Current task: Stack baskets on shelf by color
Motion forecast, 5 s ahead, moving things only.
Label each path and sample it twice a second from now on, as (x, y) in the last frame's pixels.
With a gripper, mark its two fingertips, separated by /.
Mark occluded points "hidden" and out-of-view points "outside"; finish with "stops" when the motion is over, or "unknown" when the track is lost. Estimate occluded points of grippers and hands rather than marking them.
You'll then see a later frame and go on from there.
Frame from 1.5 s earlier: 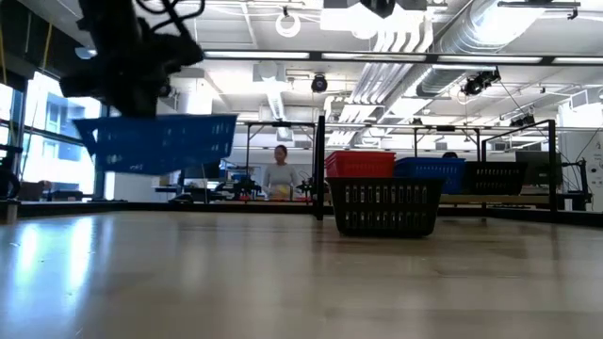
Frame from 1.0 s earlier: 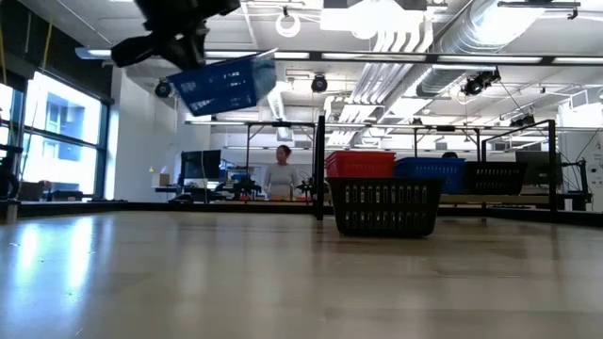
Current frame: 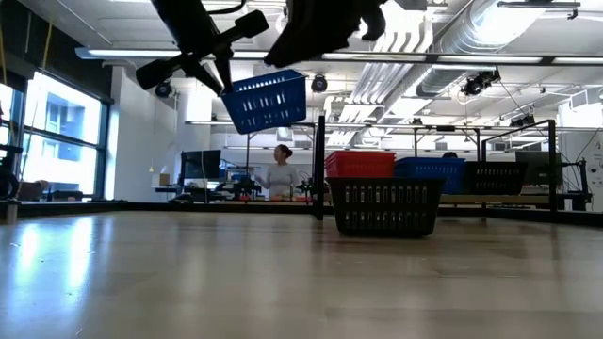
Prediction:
blue plastic basket: (267, 102) (272, 104) (277, 107) (298, 128) (328, 118) (360, 112) (393, 109) (418, 111) (419, 132) (419, 151) (417, 155)
robot's left gripper: (235, 104)/(235, 104) (237, 105)/(237, 105) (245, 100)/(245, 100) (242, 105)/(251, 99) (248, 103)/(259, 96) (267, 76)/(276, 67) (262, 64)/(270, 56) stops
robot's right gripper: (275, 84)/(268, 80) (277, 125)/(275, 118) (286, 130)/(286, 130) (299, 138)/(299, 138) (326, 126)/(326, 126) (371, 105)/(371, 105) (409, 101)/(409, 101) (429, 117)/(429, 117) (429, 134)/(429, 134) (430, 153)/(430, 153) (425, 157)/(425, 157)

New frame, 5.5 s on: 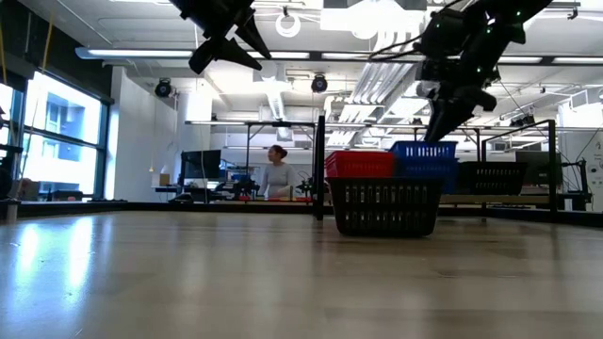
black plastic basket: (385, 206) (385, 206) (385, 206) (385, 206) (385, 206) (385, 206) (389, 206) (399, 198) (421, 163) (438, 106) (460, 96)
robot's left gripper: (262, 66)/(269, 58) (262, 66)/(269, 58) (251, 80)/(258, 74) (232, 97)/(237, 92) (222, 102)/(227, 97) (222, 101)/(226, 96) (222, 101)/(226, 96) (222, 101)/(227, 96) (222, 101)/(227, 96) (226, 99)/(230, 94) (230, 97)/(235, 92)
robot's right gripper: (427, 153)/(424, 151) (425, 125)/(425, 129) (411, 77)/(408, 88) (381, 36)/(378, 52) (378, 123)/(376, 136) (382, 175)/(382, 183) (393, 213)/(393, 217) (403, 222)/(403, 222) (436, 170)/(436, 170) (452, 101)/(452, 101) (475, 100)/(475, 100)

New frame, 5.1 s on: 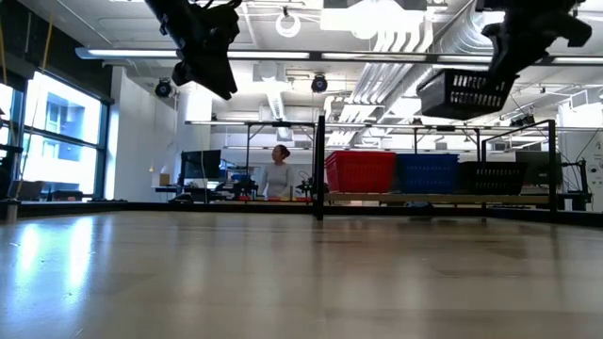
black plastic basket: (464, 94) (478, 111) (478, 121) (478, 142) (474, 150) (484, 156) (493, 175) stops
robot's left gripper: (230, 97)/(235, 92) (229, 98)/(234, 93) (229, 98)/(234, 93) (229, 98)/(234, 94) (229, 98)/(234, 94) (229, 98)/(235, 93) (233, 95)/(239, 90) (232, 76)/(237, 69) (209, 65)/(211, 56) (175, 75)/(174, 65) (161, 94)/(158, 83)
robot's right gripper: (481, 103)/(481, 103) (500, 117)/(500, 117) (497, 125)/(497, 125) (495, 144)/(495, 144) (489, 152)/(489, 152) (490, 152)/(487, 151) (493, 147)/(490, 146) (462, 122)/(463, 124) (419, 87)/(421, 92) (392, 47)/(395, 56) (383, 24)/(386, 34)

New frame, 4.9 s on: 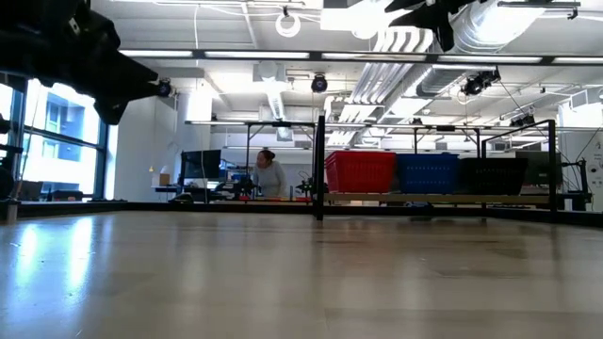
robot's left gripper: (163, 89)/(159, 78) (166, 102)/(161, 92) stops
robot's right gripper: (384, 25)/(386, 35) outside/(409, 2) (438, 2)/(437, 11) (443, 40)/(441, 48) (457, 67)/(455, 74) (454, 105)/(452, 112) (455, 117)/(453, 123) stops

